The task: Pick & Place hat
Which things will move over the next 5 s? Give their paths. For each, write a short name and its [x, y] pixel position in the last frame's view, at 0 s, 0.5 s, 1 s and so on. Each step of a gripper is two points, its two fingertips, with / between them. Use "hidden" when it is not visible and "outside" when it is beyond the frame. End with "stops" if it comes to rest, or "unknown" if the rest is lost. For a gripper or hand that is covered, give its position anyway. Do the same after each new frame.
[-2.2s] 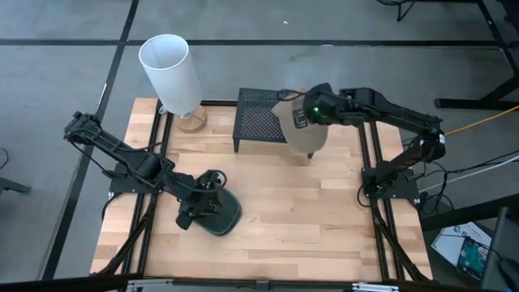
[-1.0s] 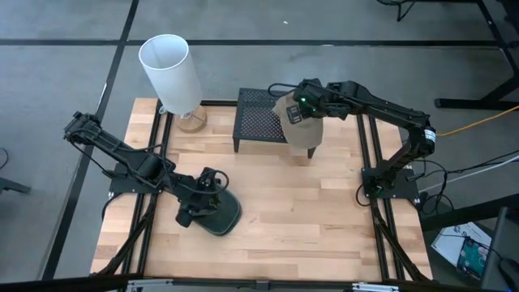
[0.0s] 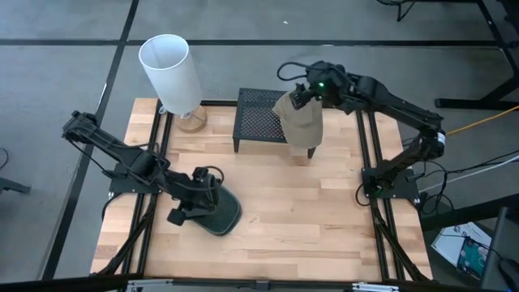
dark green baseball cap: [214, 204] [214, 204] [214, 204] [214, 204] [214, 204] [214, 204] [214, 204] [214, 203] [214, 200] [216, 196] [219, 195]
robot's left gripper: [210, 204]/[208, 209] [211, 200]/[209, 206] [211, 202]/[208, 207] [213, 203]/[210, 208] [220, 204]/[218, 209] [216, 226]/[212, 230] [215, 228]/[212, 232] [212, 230]/[209, 234] [207, 221]/[205, 225] [212, 216]/[212, 217] [216, 213]/[216, 213]
robot's right gripper: [296, 85]/[309, 78] [299, 94]/[299, 94] [295, 96]/[295, 96] [290, 116]/[291, 114] [278, 173]/[278, 171] [275, 213]/[275, 211] [277, 218]/[277, 216] [278, 220]/[278, 218] [278, 220]/[278, 218] [278, 218]/[277, 216] [277, 215]/[277, 214]

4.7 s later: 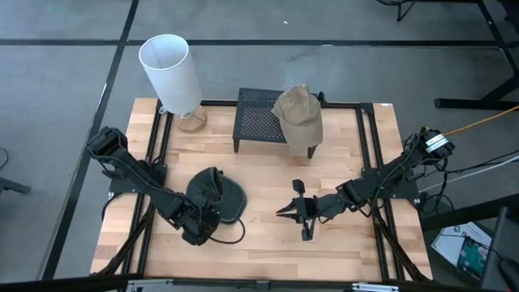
dark green baseball cap: [217, 195] [221, 194] [224, 187] [235, 193] [240, 196] [244, 197] [249, 191] [259, 163] [258, 168] [258, 168] [265, 161]
robot's left gripper: [214, 215]/[214, 216] [218, 210]/[218, 210] [222, 194]/[222, 194] [232, 200]/[232, 201] [235, 201]/[235, 202] [238, 193]/[238, 195] [222, 186]/[218, 192] [221, 182]/[219, 188] [228, 175]/[225, 178] [231, 173]/[230, 174] [235, 179]/[233, 179]
robot's right gripper: [277, 216]/[277, 214] [277, 215]/[277, 214] [274, 214]/[274, 212] [267, 211]/[265, 196] [262, 206]/[261, 190] [262, 203]/[262, 202] [273, 187]/[274, 186] [284, 167]/[285, 166] [283, 167]/[283, 167] [285, 169]/[285, 168] [291, 159]/[291, 159]

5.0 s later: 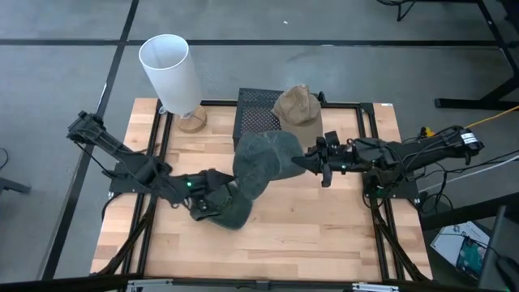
dark green baseball cap: [265, 161] [267, 159] [266, 157] [252, 166] [235, 178] [226, 184] [221, 185] [224, 181] [232, 173] [241, 161] [248, 135]
robot's left gripper: [235, 179]/[233, 179] [244, 180]/[241, 181] [246, 174]/[243, 178] [249, 170]/[249, 171] [232, 166]/[232, 167] [222, 174]/[222, 175] [236, 171]/[236, 173] [236, 169]/[236, 171] [233, 162]/[232, 167] [214, 171]/[209, 180] [214, 173]/[211, 181]
robot's right gripper: [291, 159]/[291, 159] [290, 156]/[290, 155] [291, 152]/[290, 152] [289, 153]/[289, 152] [284, 162]/[284, 154] [262, 181]/[261, 162] [241, 187]/[239, 164] [232, 187]/[231, 172] [235, 181]/[235, 180] [243, 153]/[243, 153] [253, 117]/[254, 117]

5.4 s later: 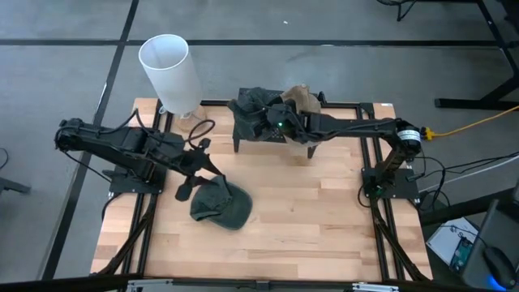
dark green baseball cap: [221, 203] [221, 203] [221, 203] [221, 203] [221, 203] [221, 203] [221, 203] [221, 203] [224, 206] [226, 211] [229, 215]
robot's left gripper: [222, 176]/[219, 184] [226, 179]/[223, 187] [229, 178]/[227, 186] [230, 177]/[228, 185] [229, 177]/[227, 186] [218, 186]/[216, 194] [208, 212]/[204, 220] [208, 223]/[204, 230] [216, 218]/[214, 225] [219, 215]/[219, 215] [221, 220]/[220, 221]
robot's right gripper: [258, 109]/[258, 109] [261, 108]/[263, 107] [259, 108]/[265, 104] [248, 104]/[257, 94] [243, 156]/[244, 143] [251, 204]/[246, 190] [247, 212]/[244, 198] [245, 213]/[243, 198] [244, 222]/[241, 208] [247, 233]/[244, 218] [242, 225]/[240, 210]

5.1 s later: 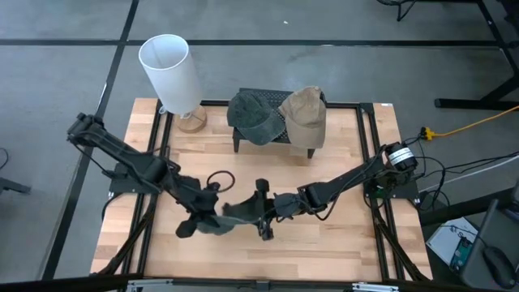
dark green baseball cap: [230, 216] [230, 219] [235, 213] [244, 197] [247, 189] [250, 180] [250, 179] [250, 177] [237, 187] [215, 204] [230, 199]
robot's left gripper: [219, 225]/[219, 226] [222, 218]/[219, 222] [220, 192]/[214, 204] [219, 206]/[212, 215] [221, 191]/[218, 199] [230, 191]/[227, 196] [235, 189]/[234, 190] [232, 183]/[232, 183] [227, 188]/[227, 188] [220, 196]/[220, 196] [230, 194]/[229, 195]
robot's right gripper: [241, 220]/[240, 205] [242, 221]/[242, 220] [256, 219]/[256, 219] [263, 202]/[263, 202] [268, 189]/[268, 189] [265, 191]/[265, 191] [266, 192]/[266, 192] [268, 191]/[268, 190] [269, 193]/[270, 186] [269, 195]/[271, 176] [249, 202]/[247, 178]

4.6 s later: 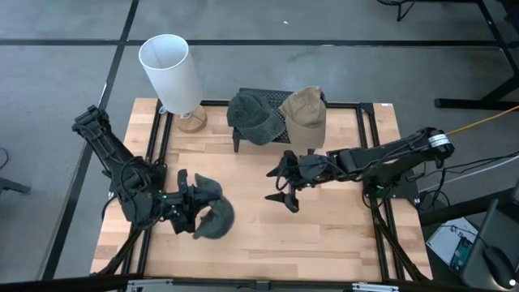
dark green baseball cap: [211, 208] [234, 197] [239, 206] [243, 212] [245, 215] [242, 201] [238, 172] [237, 157] [239, 148] [252, 126] [258, 115]
robot's left gripper: [220, 197]/[220, 197] [232, 193]/[232, 193] [239, 192]/[239, 192] [239, 191]/[238, 192] [236, 190]/[233, 201] [213, 192]/[207, 204] [216, 202]/[211, 212] [219, 205]/[215, 215] [220, 202]/[216, 212] [218, 197]/[214, 207] [219, 189]/[216, 199]
robot's right gripper: [266, 196]/[268, 176] [246, 205]/[243, 181] [239, 211]/[231, 188] [237, 203]/[237, 200] [240, 205]/[239, 205] [237, 197]/[237, 196] [236, 165]/[236, 164] [237, 153]/[238, 152] [239, 140]/[240, 139] [252, 118]/[252, 117] [257, 104]/[258, 104]

